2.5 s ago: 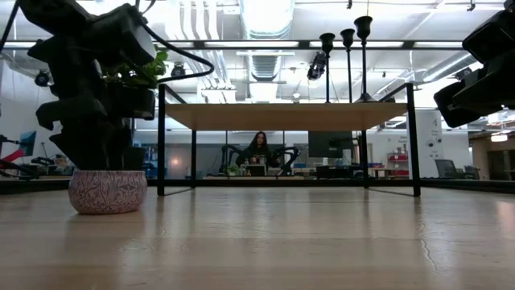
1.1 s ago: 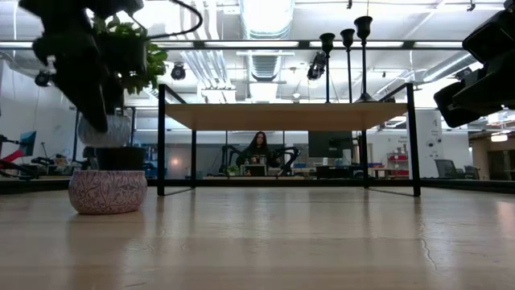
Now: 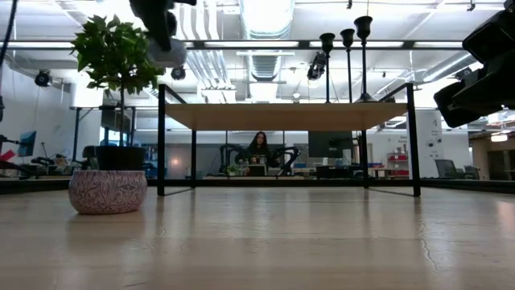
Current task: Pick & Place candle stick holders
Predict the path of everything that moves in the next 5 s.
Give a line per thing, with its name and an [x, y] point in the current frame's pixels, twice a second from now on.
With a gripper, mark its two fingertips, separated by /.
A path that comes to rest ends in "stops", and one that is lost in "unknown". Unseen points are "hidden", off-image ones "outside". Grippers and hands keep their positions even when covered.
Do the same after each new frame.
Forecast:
pale blue candle holder: [167, 53] [188, 70] [208, 87] [218, 101] [221, 108] stops
left gripper: [167, 52]/[174, 52] [188, 69]/[193, 70] [210, 87]/[211, 87] [220, 101]/[220, 101] [222, 108]/[223, 108] [223, 111]/[224, 110] [223, 112]/[224, 110] [222, 112]/[224, 110] [204, 90]/[207, 86] [186, 67]/[190, 61] [156, 60]/[165, 58]

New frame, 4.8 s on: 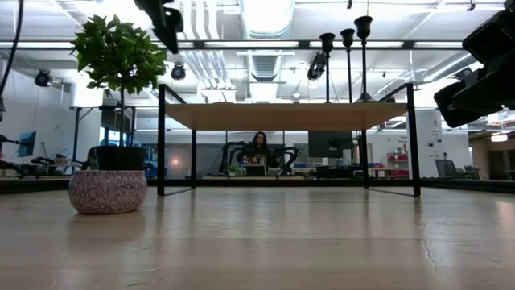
left gripper: [175, 54]/[180, 47] [132, 78]/[144, 79] [112, 133]/[121, 125] [103, 154]/[109, 160] [96, 139]/[120, 153] [90, 124]/[130, 146] [86, 116]/[138, 142] [94, 137]/[135, 151] [102, 159]/[133, 160] [109, 179]/[131, 170] [108, 194]/[131, 180]

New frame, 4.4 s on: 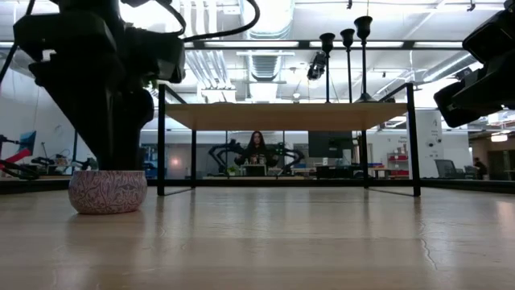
pink patterned candle holder: [108, 192] [108, 192] [108, 192] [111, 192] [115, 191] [118, 181] [139, 134] [193, 79] [208, 76] [207, 87] [205, 92]
left gripper: [109, 176]/[131, 168] [108, 191]/[131, 178] [108, 206]/[130, 188] [112, 209]/[131, 190] [114, 211]/[130, 192] [117, 199]/[133, 182] [140, 145]/[151, 136] [200, 83]/[199, 83] [216, 79]/[213, 79] [211, 90]/[210, 89] [208, 97]/[208, 95]

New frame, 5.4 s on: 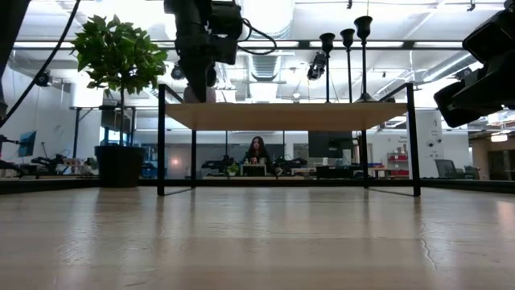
left gripper: [202, 104]/[204, 101] [203, 107]/[205, 105] [200, 110]/[204, 107] [200, 110]/[204, 107] [200, 109]/[204, 107] [199, 106]/[204, 105] [199, 98]/[204, 97] [186, 85]/[191, 80] [170, 72]/[176, 60] [139, 78]/[147, 64] [87, 106]/[98, 84]

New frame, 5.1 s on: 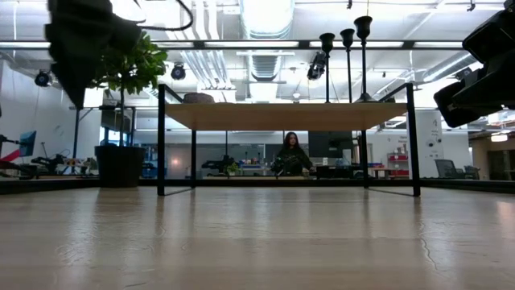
left gripper: [80, 110]/[91, 87] [55, 123]/[75, 101] [60, 123]/[68, 87] [17, 121]/[28, 90] [0, 122]/[0, 97] outside outside outside outside outside outside

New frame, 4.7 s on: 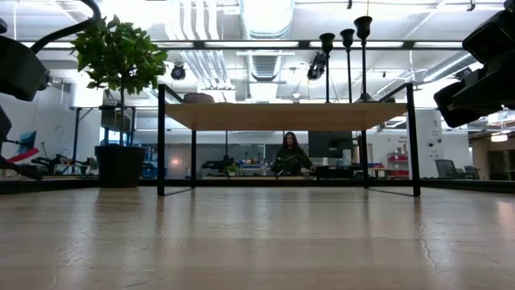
white spotted candle holder: hidden hidden hidden hidden [81, 67] [175, 57] [201, 69] [220, 85] [222, 92] [225, 98] [225, 98]
left gripper: outside outside outside outside [69, 64]/[108, 68] [176, 55]/[183, 60] [201, 68]/[206, 70] [220, 87]/[224, 86] [222, 94]/[226, 93] [224, 101]/[229, 99] [225, 101]/[230, 99]

